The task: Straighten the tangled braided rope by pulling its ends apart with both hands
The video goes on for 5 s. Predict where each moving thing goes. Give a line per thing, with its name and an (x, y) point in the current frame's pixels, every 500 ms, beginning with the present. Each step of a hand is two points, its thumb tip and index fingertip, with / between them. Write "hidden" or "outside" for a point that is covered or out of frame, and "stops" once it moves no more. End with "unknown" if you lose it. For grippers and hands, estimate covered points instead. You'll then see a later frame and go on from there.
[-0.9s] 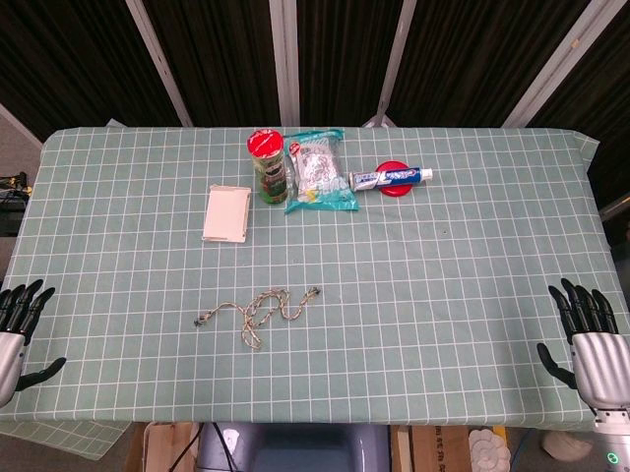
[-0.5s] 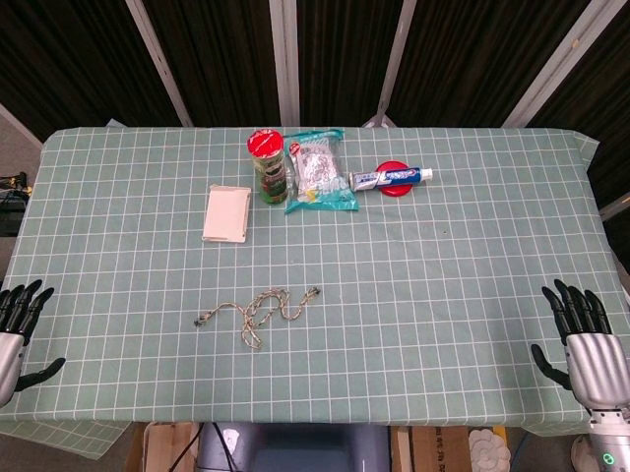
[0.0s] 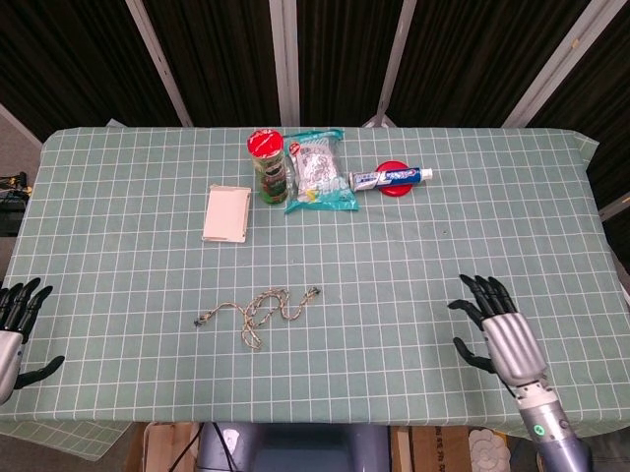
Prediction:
braided rope: (261, 312) (261, 312) (261, 312) (261, 312) (261, 312) (261, 312) (261, 313) (264, 312) (268, 311) (271, 311) (276, 310)
left robot hand: (64, 358)/(52, 287) (64, 356)/(51, 286) (65, 355)/(52, 284) (65, 354)/(52, 283) (65, 354)/(51, 283) (63, 353)/(50, 282) (65, 354)/(52, 283) (88, 348)/(85, 286) (170, 317)/(175, 293) (215, 314)/(218, 299) (233, 311)/(235, 301)
right robot hand: (456, 339)/(449, 306) (380, 324)/(373, 298) (342, 312)/(335, 292) (321, 306)/(316, 289) (310, 305)/(307, 291) (308, 306)/(306, 298) (310, 306)/(309, 301) (319, 302)/(319, 297) (334, 301)/(334, 296) (342, 300)/(342, 295) (348, 296)/(348, 291)

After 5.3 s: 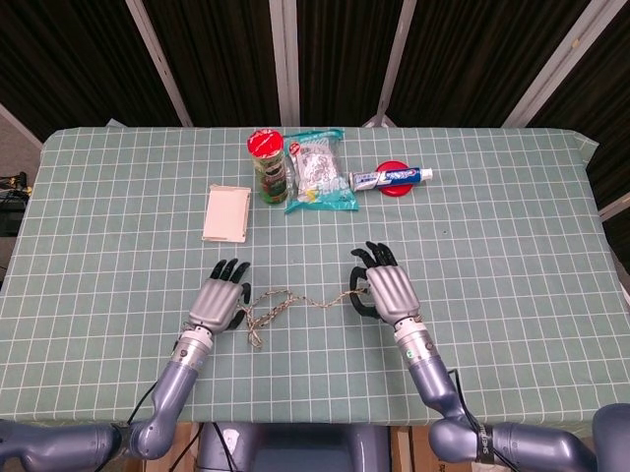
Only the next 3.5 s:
braided rope: (279, 309) (282, 309) (293, 305) (308, 299) (318, 292) (326, 290) (331, 293) (330, 296)
left robot hand: (244, 310)/(246, 302) (245, 311)/(246, 307) (221, 304)/(222, 299) (181, 299)/(182, 294) (154, 301)/(155, 297) (155, 301)/(156, 297) (163, 302)/(165, 291) (161, 306)/(165, 283)
right robot hand: (352, 294)/(352, 289) (354, 293)/(354, 288) (383, 283)/(384, 278) (436, 273)/(437, 269) (480, 276)/(481, 272) (495, 280)/(496, 277) (498, 287)/(498, 271) (503, 290)/(502, 256)

